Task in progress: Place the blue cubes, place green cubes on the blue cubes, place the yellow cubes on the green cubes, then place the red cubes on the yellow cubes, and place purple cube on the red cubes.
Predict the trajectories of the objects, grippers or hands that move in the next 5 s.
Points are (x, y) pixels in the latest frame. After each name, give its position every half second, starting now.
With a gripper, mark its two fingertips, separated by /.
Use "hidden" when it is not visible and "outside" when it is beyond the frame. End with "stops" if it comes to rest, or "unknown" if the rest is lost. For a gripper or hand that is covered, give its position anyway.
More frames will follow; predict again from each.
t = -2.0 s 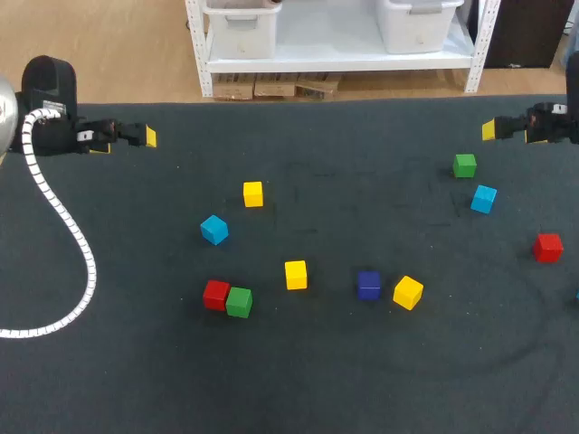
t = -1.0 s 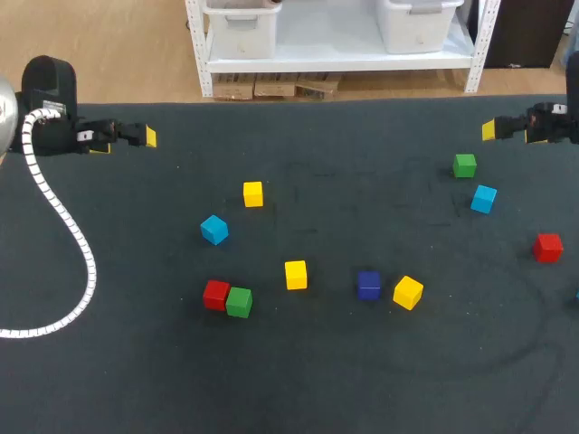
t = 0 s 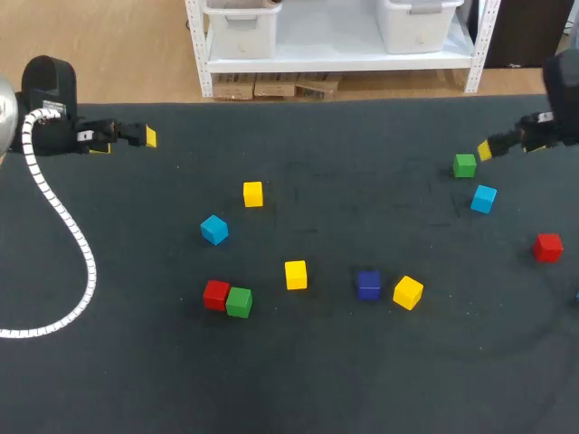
light blue cube: (484, 199) (484, 199) (484, 199) (484, 199) (482, 199) (462, 200) (408, 211) (382, 205) (372, 208) (369, 209) (366, 210)
robot's right gripper: (485, 154)/(526, 148) (476, 181)/(511, 154) (480, 188)/(501, 160) (479, 209)/(494, 182) (479, 205)/(487, 191) (462, 200)/(465, 189) (408, 220)/(406, 207) (380, 212)/(377, 200) (369, 214)/(366, 202) (365, 218)/(363, 206) (364, 224)/(360, 191)

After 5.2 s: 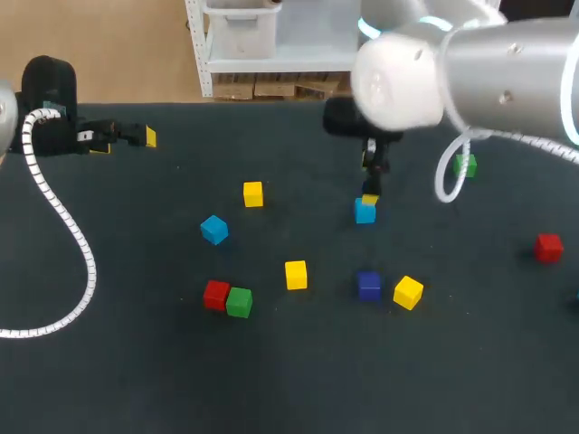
robot's right gripper: (369, 203)/(369, 170) (406, 144)/(420, 118) (445, 118)/(465, 101) (461, 117)/(483, 104) (460, 118)/(484, 108) (461, 118)/(485, 108) (468, 123)/(493, 108) (521, 144)/(548, 112) (539, 171)/(577, 146) (575, 198)/outside outside

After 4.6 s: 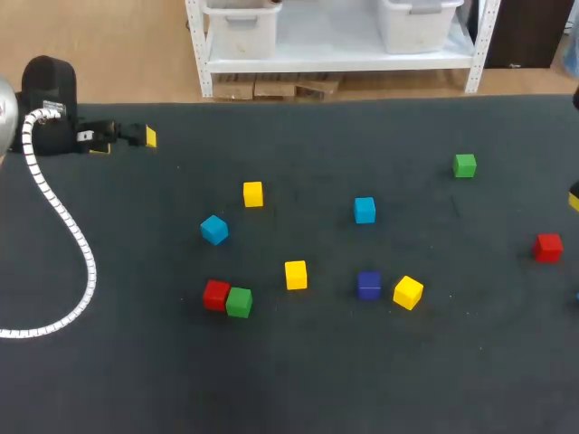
robot's right gripper: outside outside outside outside outside outside outside outside outside (570, 304)/outside outside

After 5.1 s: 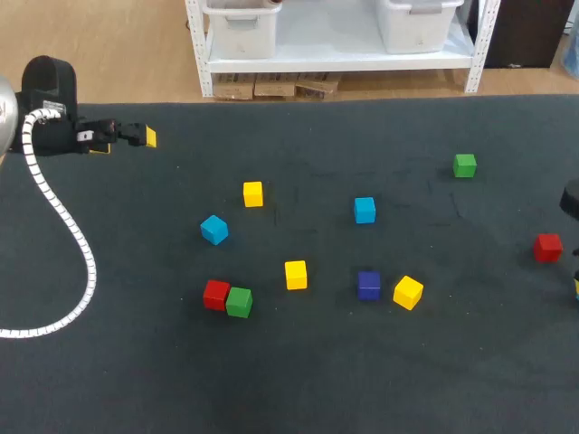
light blue cube: (577, 293) (573, 238) (518, 224) (463, 211) (418, 200) (407, 203) (399, 204) (399, 204) (398, 203) (395, 207) (391, 212)
robot's right gripper: outside (570, 236)/(577, 224) (502, 210)/(502, 197) (445, 208)/(440, 195) (415, 207)/(409, 194) (401, 209)/(396, 197) (400, 211)/(391, 182) (404, 214)/(401, 181) (406, 203)/(405, 190) (402, 207)/(400, 197) (399, 216)/(395, 204)

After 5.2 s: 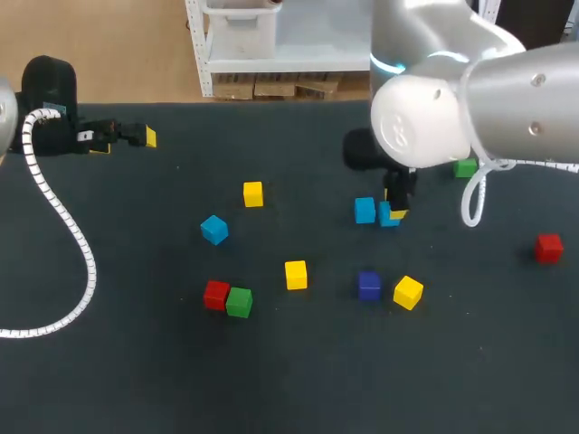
robot's right gripper: (397, 216)/(393, 204) (395, 212)/(391, 200) (393, 211)/(390, 199) (396, 221)/(388, 190) (393, 211)/(388, 195) (396, 210)/(392, 198) (396, 212)/(392, 200) (396, 215)/(393, 203) (396, 219)/(391, 200) (399, 213)/(394, 178) (416, 165)/(422, 134)

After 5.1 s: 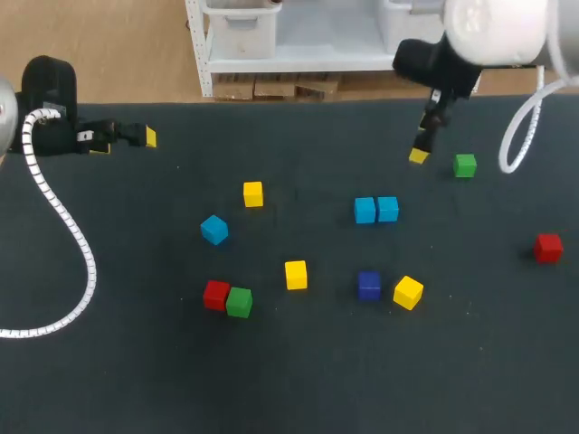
robot's left gripper: (108, 147)/(151, 142) (108, 147)/(150, 142) (108, 147)/(151, 142) (108, 147)/(151, 142) (108, 147)/(151, 142) (108, 147)/(151, 142) (108, 143)/(152, 142) (152, 172)/(197, 185) (183, 205)/(221, 235) (181, 204)/(213, 230) (194, 210)/(224, 235)
robot's right gripper: (417, 160)/(426, 130) (427, 123)/(448, 100) (459, 116)/(486, 95) (489, 120)/(521, 103) (500, 121)/(537, 107) stops

